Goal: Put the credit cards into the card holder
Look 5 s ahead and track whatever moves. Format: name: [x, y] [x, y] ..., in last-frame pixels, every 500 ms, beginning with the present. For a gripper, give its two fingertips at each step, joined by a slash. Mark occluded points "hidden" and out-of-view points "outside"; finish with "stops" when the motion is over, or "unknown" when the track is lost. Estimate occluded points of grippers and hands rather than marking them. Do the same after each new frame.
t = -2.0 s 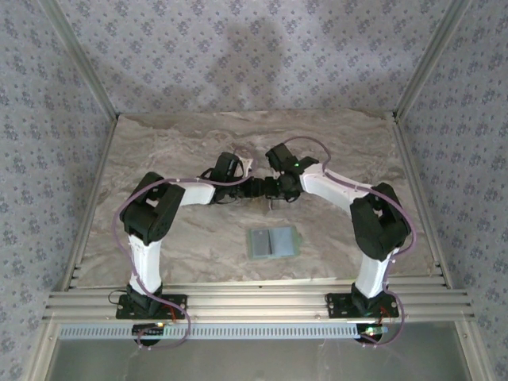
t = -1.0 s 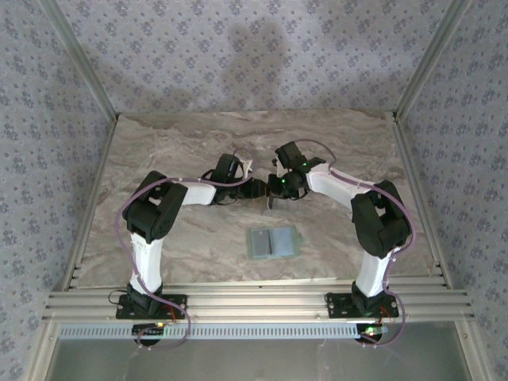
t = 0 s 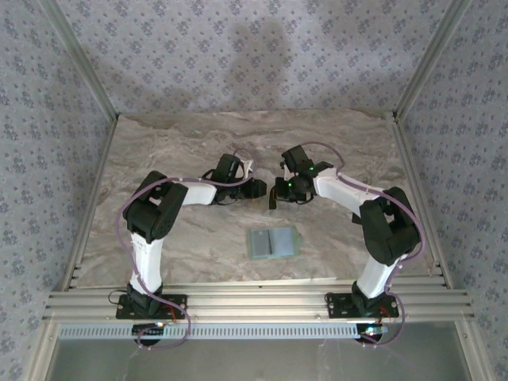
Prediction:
black credit card: [273, 198] [275, 198] [278, 199] [280, 199] [282, 199] [285, 198] [286, 196] stops
black credit card: [272, 198] [274, 198] [276, 199] [278, 199] [281, 199] [284, 198] stops
clear plastic card stand: [279, 199] [281, 200] [283, 201] [285, 201] [286, 201] [289, 199] stops
robot's left gripper: [261, 191]/[267, 191] [261, 191]/[267, 190] [266, 191]/[272, 191] [276, 195]/[276, 195] [281, 196]/[282, 196] [285, 195]/[286, 195] [288, 194]/[288, 194] stops
robot's right gripper: [277, 197]/[278, 197] [279, 195]/[280, 195] [283, 196]/[283, 196] [285, 196]/[286, 196] [286, 196]/[286, 196] [288, 196]/[289, 196] [289, 196]/[292, 196] [291, 195]/[293, 196] [293, 195]/[293, 195] stops

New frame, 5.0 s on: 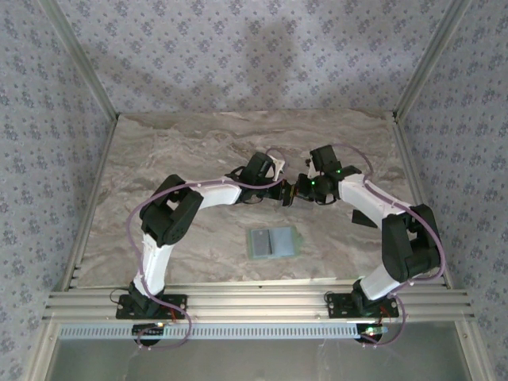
black credit card: [290, 195] [291, 195] [292, 195] [288, 195] [291, 188] [284, 210] [281, 228] [277, 239] [276, 243] stops
robot's left gripper: [290, 192]/[291, 192] [289, 193]/[290, 193] [284, 196]/[286, 196] [282, 196]/[285, 196] [273, 195]/[278, 196] [259, 214]/[269, 216] [250, 229]/[262, 233] [249, 229]/[259, 232] [249, 229]/[260, 232] [243, 235]/[255, 239] [243, 241]/[248, 243]
robot's right gripper: [295, 194]/[295, 194] [295, 194]/[295, 194] [295, 195]/[295, 195] [289, 194]/[290, 195] [294, 189]/[295, 189] [292, 204]/[293, 204] [287, 227]/[287, 227] [284, 236]/[284, 236] [283, 242]/[283, 242] stops

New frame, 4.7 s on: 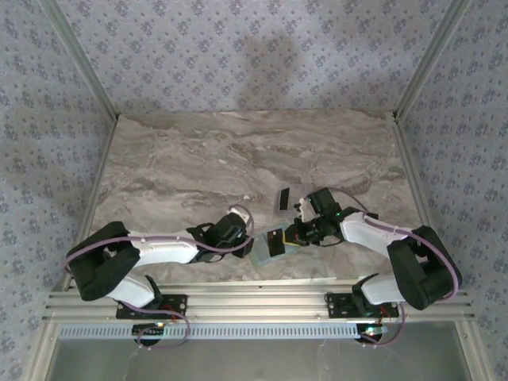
black credit card: [275, 242] [274, 243] [274, 247] [267, 246] [264, 245] [265, 244] [266, 244] stops
robot's left gripper: [243, 239]/[250, 242] [243, 242]/[248, 243] [247, 238]/[251, 239] [250, 236]/[254, 237] [249, 234]/[253, 235] [250, 233]/[254, 234] [251, 233]/[255, 234] [252, 233]/[256, 233] [253, 232]/[256, 233] [254, 232]/[258, 232] [252, 229]/[260, 230]
robot's right gripper: [283, 241]/[284, 241] [281, 241]/[281, 241] [281, 245]/[281, 245] [274, 244]/[274, 244] [269, 246]/[272, 246] [276, 233]/[285, 233] [285, 236]/[295, 234] [288, 234]/[290, 234] [285, 228]/[286, 227] [258, 229]/[265, 228] [263, 220]/[274, 219]

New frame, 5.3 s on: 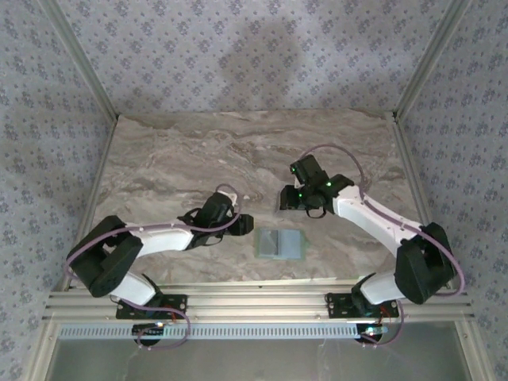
robot's left gripper: [242, 222]/[252, 222] [245, 179]/[256, 177] [250, 183]/[261, 181] [256, 183]/[268, 182] [259, 189]/[270, 188] [264, 190]/[272, 190] [273, 193]/[275, 193] [279, 193]/[281, 193] [277, 191]/[279, 192] stops

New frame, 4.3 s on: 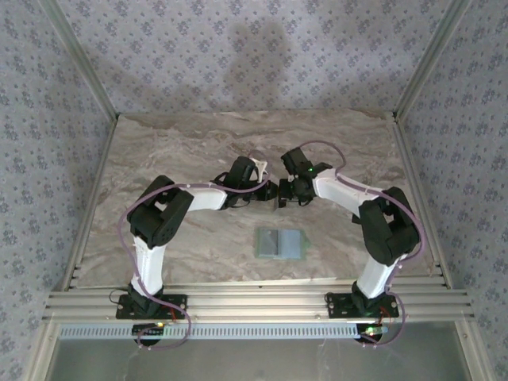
robot's right gripper: [283, 196]/[292, 196] [282, 195]/[289, 195] [283, 197]/[289, 197] [283, 197]/[288, 197] [291, 199]/[297, 198] [296, 197]/[299, 197] [299, 198]/[300, 198] [291, 199]/[292, 199] [284, 201]/[289, 201] stops

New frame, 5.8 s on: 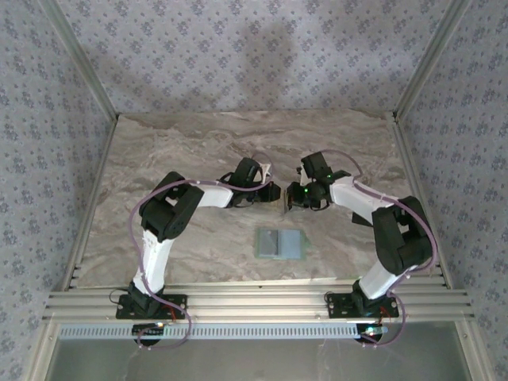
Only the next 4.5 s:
black credit card: [289, 200] [293, 198] [297, 198] [298, 197] [300, 197] [302, 196] [303, 195] stops
clear plastic card stand: [297, 201] [300, 199] [304, 199] [306, 198] [307, 198] [309, 197] stops
robot's left gripper: [280, 194]/[281, 194] [283, 189]/[283, 189] [293, 191]/[293, 191] [296, 194]/[296, 194] [300, 195]/[300, 195] [303, 195]/[303, 195] stops
robot's right gripper: [290, 202]/[291, 202] [295, 199]/[296, 199] [300, 197]/[300, 197] [301, 197]/[301, 197] [302, 197]/[303, 198] [303, 198]/[306, 199] [303, 198]/[306, 200] [305, 198]/[307, 198] [307, 197]/[308, 197] [309, 197]/[310, 197]

